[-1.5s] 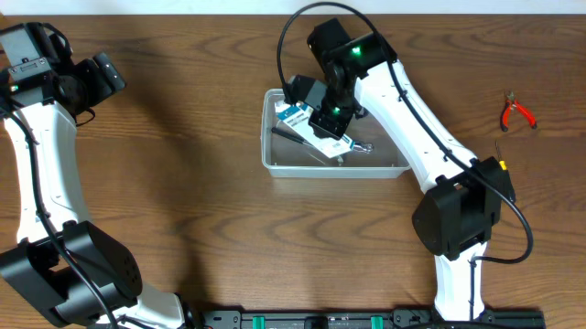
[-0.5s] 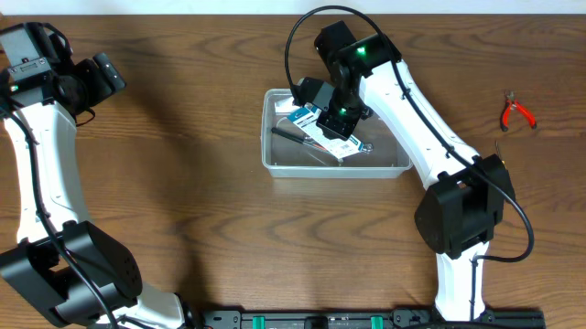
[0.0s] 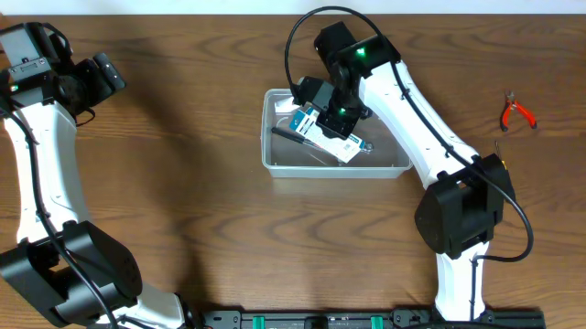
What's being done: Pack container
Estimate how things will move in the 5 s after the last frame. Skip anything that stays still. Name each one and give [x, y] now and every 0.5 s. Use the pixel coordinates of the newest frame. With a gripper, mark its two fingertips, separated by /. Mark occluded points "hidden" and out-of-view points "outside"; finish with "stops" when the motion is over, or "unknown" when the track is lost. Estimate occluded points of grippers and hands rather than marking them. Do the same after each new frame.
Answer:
blue and white card package: [327, 135] [323, 141] [318, 146] stops
robot's right gripper: [328, 134]/[332, 126] [342, 126]/[346, 120] [346, 125]/[353, 117] [350, 130]/[368, 113] [460, 118]/[490, 112] [489, 154]/[520, 155] [479, 178]/[509, 177] [480, 178]/[512, 179] [483, 179]/[518, 180] stops

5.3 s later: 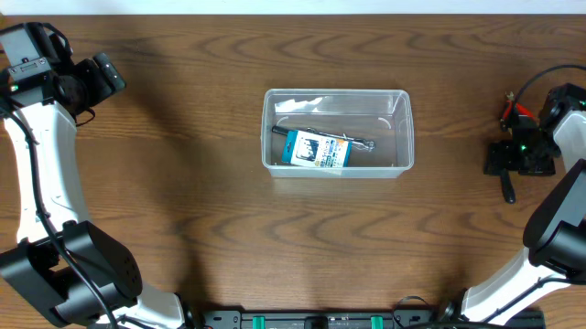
black and yellow screwdriver: [504, 173] [504, 173] [504, 173] [504, 173] [504, 173] [508, 157] [512, 142] [516, 126] [438, 74] [360, 82] [351, 109]
robot's right gripper: [487, 171]/[522, 172] [497, 175]/[531, 177] [495, 179]/[528, 182] [491, 184]/[524, 187] [489, 189]/[520, 191] [497, 189]/[513, 190] [502, 188]/[510, 189] [513, 141]/[521, 141] [447, 79]/[453, 75] [375, 93]/[378, 87] [363, 117]/[365, 112]

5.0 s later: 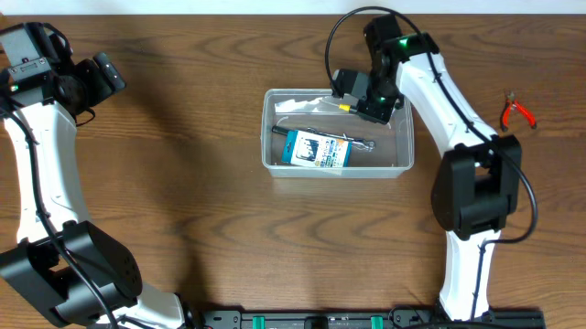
red-handled pliers: [517, 111] [517, 111] [517, 111] [517, 111] [517, 111] [517, 111] [517, 111] [517, 111] [517, 112] [517, 85] [486, 25]
robot's right gripper: [363, 117]/[365, 112] [352, 127]/[362, 103] [419, 50]/[450, 29] [513, 83]/[542, 83] [508, 124]/[533, 127] [501, 113]/[523, 115] [501, 109]/[523, 112] [498, 115]/[513, 118] [502, 121]/[503, 121] [511, 98]/[512, 98] [482, 35]/[483, 35]

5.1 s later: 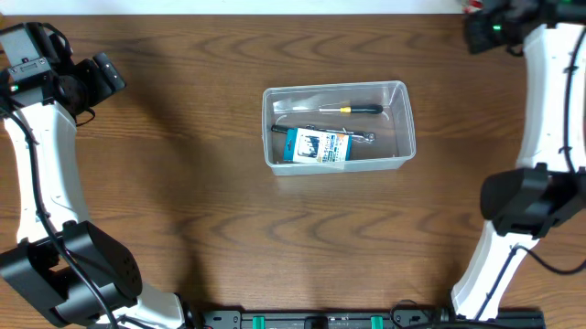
red-handled pliers: [476, 11] [352, 49] [328, 100] [335, 116] [342, 127] stops
robot's right gripper: [461, 33]/[462, 33] [356, 74]/[356, 74] [334, 121]/[335, 120] [339, 144]/[340, 144] [345, 137]/[356, 127] [380, 29]/[420, 19] [453, 6]/[510, 7] [453, 6]/[510, 7] outside outside [505, 174]/[575, 187]

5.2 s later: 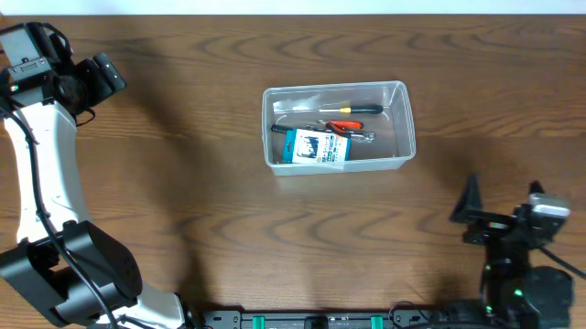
robot's left gripper: [74, 98]/[115, 74] [74, 98]/[115, 74] [74, 98]/[115, 74] [74, 98]/[115, 74] [74, 98]/[115, 74] [74, 98]/[115, 74] [46, 72]/[97, 48] [25, 127]/[111, 120] [62, 252]/[140, 250] [129, 188]/[183, 185] [151, 182]/[195, 176]
robot's right gripper: [469, 171]/[529, 180] [444, 175]/[496, 180] [428, 181]/[477, 182] [425, 183]/[474, 181] stops

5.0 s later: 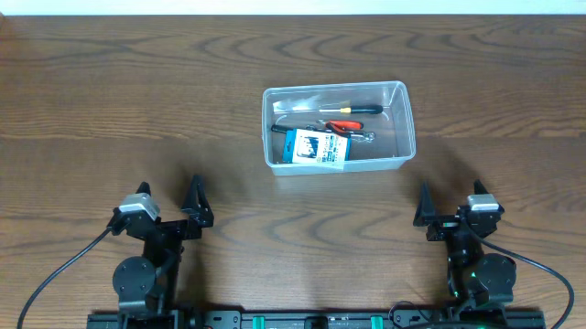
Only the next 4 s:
robot's left gripper: [151, 182]/[196, 176] [155, 185]/[198, 179] [158, 187]/[200, 181] [158, 186]/[202, 182] stops

